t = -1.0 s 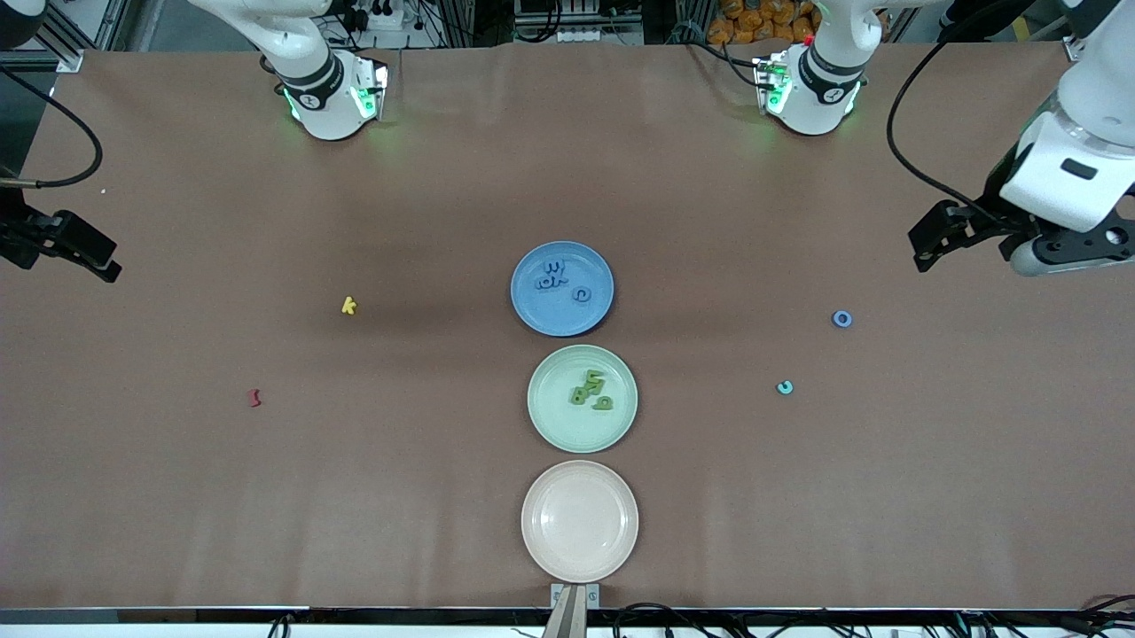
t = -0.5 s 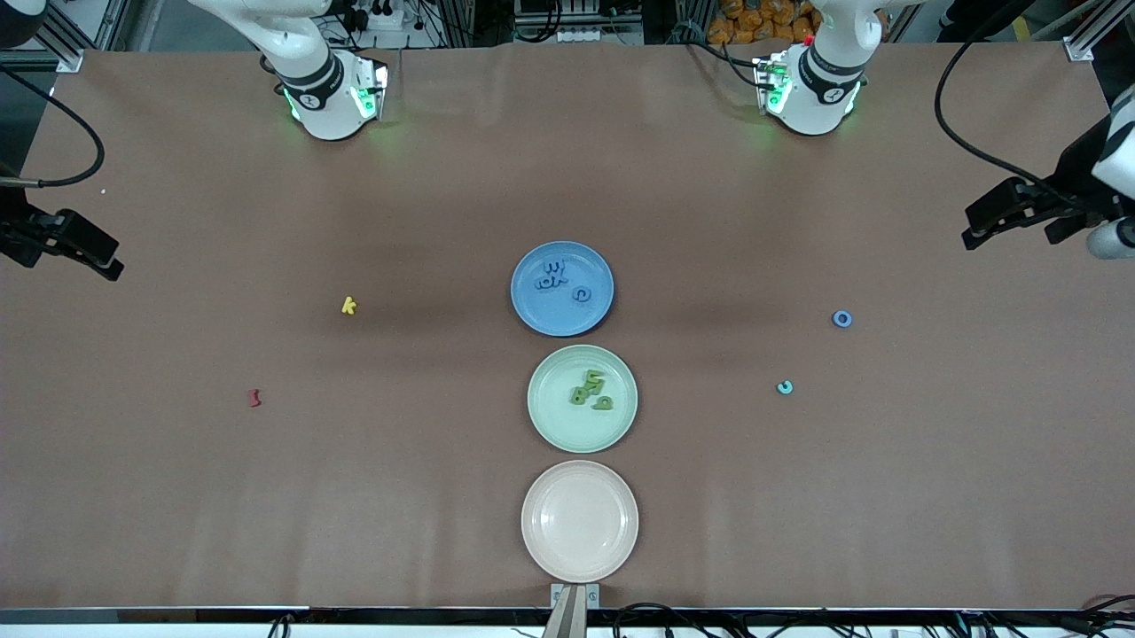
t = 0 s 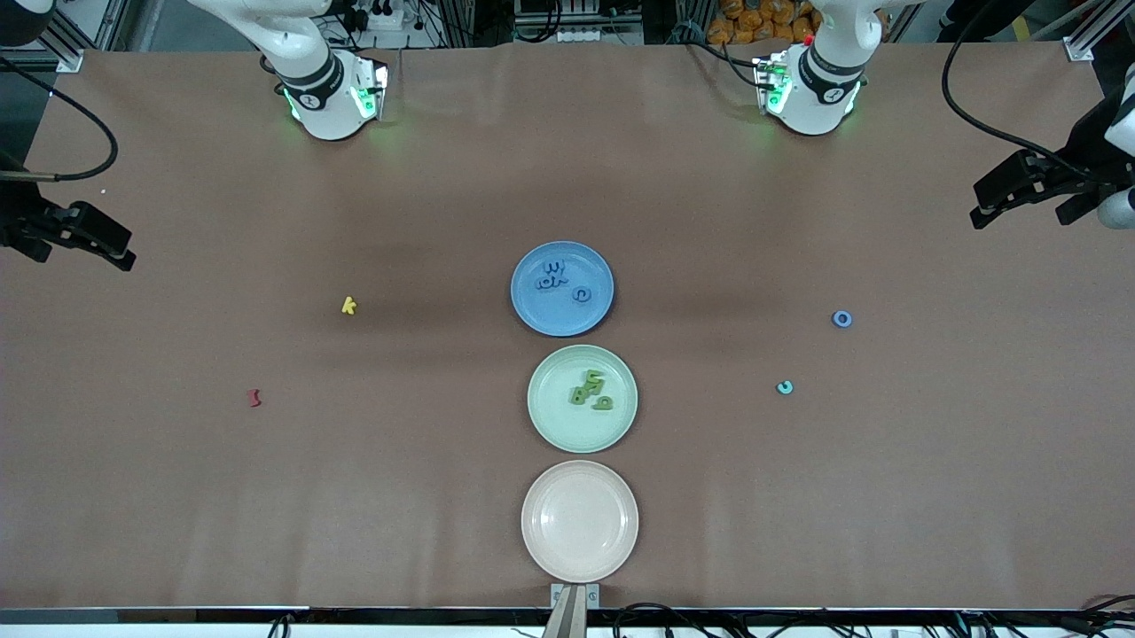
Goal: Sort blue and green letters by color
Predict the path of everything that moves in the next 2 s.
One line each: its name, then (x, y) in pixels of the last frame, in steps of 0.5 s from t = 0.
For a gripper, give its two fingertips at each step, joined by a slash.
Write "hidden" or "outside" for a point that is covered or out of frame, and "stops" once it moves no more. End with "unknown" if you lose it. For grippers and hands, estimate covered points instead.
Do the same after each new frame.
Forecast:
robot's right gripper: (52, 256)/(129, 264) (71, 247)/(149, 248) (85, 228)/(161, 227) stops

